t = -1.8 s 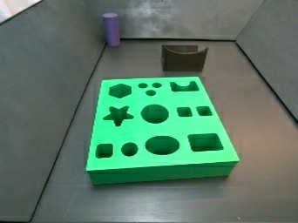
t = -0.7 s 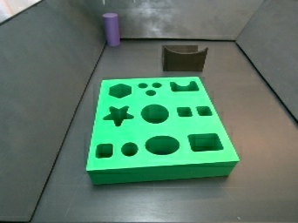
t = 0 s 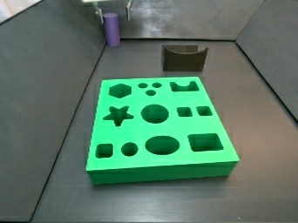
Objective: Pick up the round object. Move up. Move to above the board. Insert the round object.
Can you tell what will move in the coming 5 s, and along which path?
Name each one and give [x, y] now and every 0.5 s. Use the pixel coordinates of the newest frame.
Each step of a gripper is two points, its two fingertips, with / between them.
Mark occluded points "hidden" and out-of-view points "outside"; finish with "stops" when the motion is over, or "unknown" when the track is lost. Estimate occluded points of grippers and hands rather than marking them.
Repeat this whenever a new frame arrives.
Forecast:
purple cylinder: [112, 29] [117, 29] [116, 29] [115, 25] [114, 17] [115, 7] [116, 0] hidden hidden hidden hidden
gripper: [127, 19]/[105, 22] [122, 22]/[112, 24] [121, 23]/[111, 25] [119, 22]/[109, 24] [119, 9]/[108, 10] outside outside outside outside outside outside

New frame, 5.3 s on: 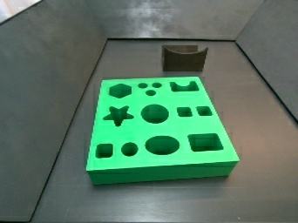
purple cylinder: hidden hidden [134, 0] [137, 1] [137, 15] [142, 37] [150, 54] [154, 67] [158, 80] [155, 90] [156, 91]
gripper: outside outside outside outside outside [159, 28]/[131, 27] [169, 50]/[143, 50] [177, 64]/[152, 64] [172, 75]/[148, 74] [168, 85]/[145, 84] [168, 86]/[146, 85]

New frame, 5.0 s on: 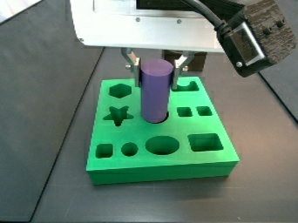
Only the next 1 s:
purple cylinder: [156, 91] [157, 94] [157, 105]
gripper: [168, 86]/[146, 85] [170, 89]/[148, 88] [169, 103]/[148, 102]

